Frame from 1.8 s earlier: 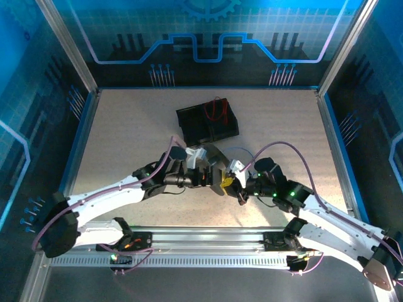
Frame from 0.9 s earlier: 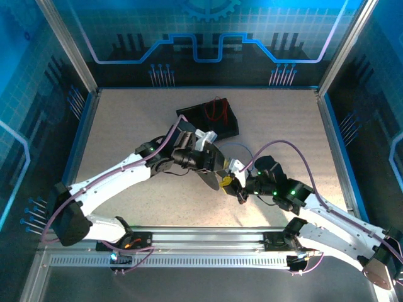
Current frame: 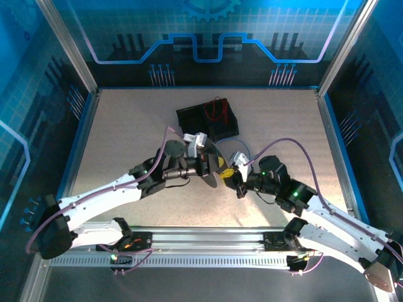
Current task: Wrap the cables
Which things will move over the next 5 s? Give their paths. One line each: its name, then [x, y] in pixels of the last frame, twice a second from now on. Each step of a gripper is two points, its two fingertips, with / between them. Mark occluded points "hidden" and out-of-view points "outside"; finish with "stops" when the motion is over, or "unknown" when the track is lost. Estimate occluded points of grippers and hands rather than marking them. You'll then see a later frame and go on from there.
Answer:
grey cable spool: [211, 163] [210, 160] [205, 159] [202, 159] [202, 159] [202, 159] [202, 159] [202, 159] [199, 149] [191, 140] [180, 134]
thin blue cable: [237, 156] [237, 151] [230, 164] [224, 178] [222, 178] [228, 175] [228, 172] [228, 171] [225, 167] [217, 162] [210, 156]
robot's left gripper: [222, 160]/[222, 160] [224, 151]/[224, 151] [215, 149]/[218, 148] [173, 147]/[193, 141] [175, 155]/[197, 151] [183, 155]/[202, 156] [189, 158]/[200, 159] [192, 159]/[198, 160] [192, 157]/[192, 157] [177, 144]/[178, 144] [165, 140]/[166, 140]
robot's right gripper: [221, 175]/[222, 175] [220, 179]/[226, 170] [225, 174]/[225, 173] [222, 182]/[222, 182] [218, 183]/[218, 183] [216, 183]/[216, 182] [214, 182]/[215, 181] [213, 181]/[214, 181] [206, 188]/[215, 177] [207, 173]/[225, 158] [236, 143]/[246, 146]

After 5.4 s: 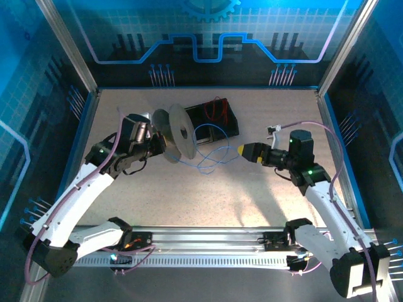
grey cable spool: [174, 133] [178, 132] [182, 132] [186, 135] [188, 136] [186, 133] [190, 143] [195, 158] [199, 172] [203, 186] [194, 185]
thin blue cable: [210, 152] [216, 148] [222, 146] [227, 145] [235, 144] [242, 144] [251, 135] [255, 124] [255, 116] [256, 107] [235, 94]
robot's left gripper: [162, 142]/[162, 141] [163, 141]/[164, 141] [173, 142]/[173, 141] [174, 145]/[175, 145] [175, 146]/[175, 145] [167, 141]/[167, 141] [172, 150]/[172, 150] [182, 172]/[182, 172] [188, 186]/[189, 186] [193, 183]/[194, 184] [187, 182]/[187, 182]
robot's right gripper: [239, 149]/[248, 151] [229, 162]/[238, 157] [224, 160]/[234, 156] [232, 152]/[237, 150] [254, 146]/[255, 146] [262, 151]/[262, 152] [270, 142]/[271, 142] [274, 119]/[275, 120] [284, 111]/[284, 112] [274, 93]/[274, 93] [247, 87]/[248, 88]

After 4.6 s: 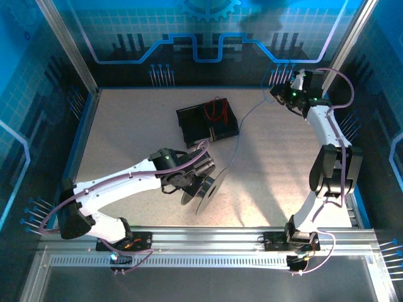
grey cable spool: [203, 189] [192, 184] [179, 172] [170, 159] [167, 152] [165, 144] [158, 137] [145, 129] [142, 124] [147, 121] [155, 116]
thin blue cable: [256, 106] [230, 91] [214, 76] [207, 68] [204, 69] [200, 70] [198, 79] [196, 102] [196, 132] [201, 148] [213, 143]
robot's left gripper: [192, 184]/[193, 184] [184, 182]/[185, 182] [169, 167]/[170, 168] [165, 156]/[165, 156] [166, 149]/[166, 149] [158, 147]/[158, 147] [150, 145]/[150, 144] [134, 134]/[135, 134] [129, 131]/[129, 130] [134, 126]/[134, 125] [143, 121]/[143, 121]
robot's right gripper: [270, 91]/[270, 92] [240, 82]/[240, 82] [222, 53]/[223, 54] [219, 49]/[220, 49] [209, 44]/[209, 44] [201, 52]/[202, 53] [197, 70]/[197, 70] [192, 95]/[192, 95] [192, 134]/[192, 134] [209, 153]/[209, 153] [228, 151]/[228, 151]

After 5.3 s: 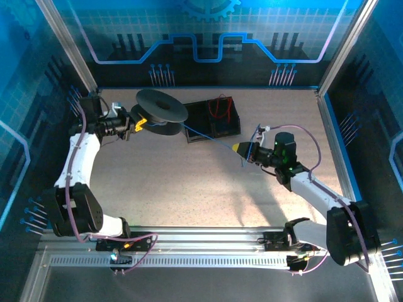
grey cable spool: [159, 113] [170, 115] [178, 120] [191, 128] [207, 148] [218, 163] [220, 167] [216, 159] [203, 154] [189, 148] [189, 140]
thin blue cable: [220, 140] [232, 139] [239, 141] [252, 144] [260, 150] [266, 151] [265, 145] [244, 130] [214, 143] [198, 155] [200, 155]
robot's left gripper: [144, 120]/[144, 119] [153, 123]/[153, 122] [157, 124]/[157, 123] [172, 132]/[172, 132] [188, 144]/[188, 144] [199, 159]/[200, 160] [206, 164]/[207, 165] [203, 157]/[203, 157] [192, 149]/[193, 149] [176, 147]/[176, 147] [176, 141]/[176, 141]
robot's right gripper: [234, 147]/[234, 148] [248, 143]/[248, 144] [250, 144]/[250, 145] [263, 144]/[263, 145] [269, 146]/[269, 146] [273, 146]/[273, 146] [271, 136]/[271, 136] [239, 119]/[240, 119] [202, 136]/[203, 136] [186, 152]/[186, 152] [184, 151]/[188, 148]

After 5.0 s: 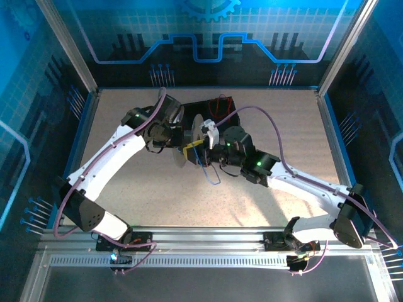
grey cable spool: [189, 140] [188, 129] [185, 131] [178, 137] [177, 140] [179, 143] [181, 146] [178, 147] [175, 148] [163, 132] [144, 106]
thin blue cable: [200, 155] [194, 98] [193, 108] [200, 116] [200, 118] [202, 122] [203, 126] [197, 114] [190, 102] [187, 106] [186, 120]
robot's left gripper: [176, 141]/[177, 141] [174, 132]/[175, 132] [171, 135]/[172, 135] [162, 144]/[163, 144] [161, 147]/[161, 147] [163, 149]/[164, 149] [165, 151]/[166, 152] [167, 153]/[167, 153] [168, 157]/[169, 157] [153, 131]/[154, 131] [129, 109]/[130, 108]
robot's right gripper: [184, 151]/[189, 147] [193, 155]/[201, 148] [217, 143]/[229, 139] [224, 128]/[235, 130] [218, 120]/[231, 124] [212, 107]/[224, 114] [213, 103]/[217, 107] [215, 101]/[215, 101] [199, 81]/[199, 81] [194, 97]/[195, 96] [199, 143]/[199, 143]

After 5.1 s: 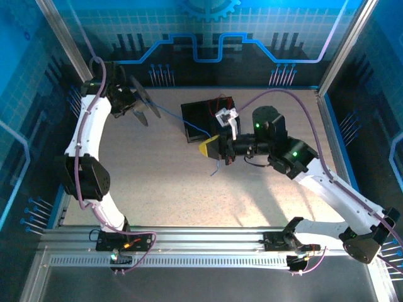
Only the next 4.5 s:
grey cable spool: [140, 101] [145, 97] [150, 93] [172, 99] [204, 129] [221, 157] [222, 165] [213, 160] [199, 147] [183, 133]
thin blue cable: [186, 123] [194, 124] [203, 126] [220, 132] [242, 148] [255, 155] [253, 149] [235, 141] [210, 150] [195, 155]
robot's left gripper: [128, 107]/[128, 106] [126, 106]/[126, 106] [135, 100]/[135, 99] [148, 103]/[148, 102] [182, 128]/[182, 127] [207, 159]/[208, 159] [209, 165]/[209, 166] [200, 156]/[201, 156] [185, 147]/[186, 147] [169, 134]/[170, 134]
robot's right gripper: [200, 149]/[201, 148] [212, 178]/[212, 178] [237, 161]/[238, 161] [258, 154]/[259, 154] [282, 157]/[283, 157] [296, 153]/[297, 153] [284, 137]/[284, 138] [240, 124]/[240, 124] [205, 142]/[205, 141] [187, 167]/[188, 166]

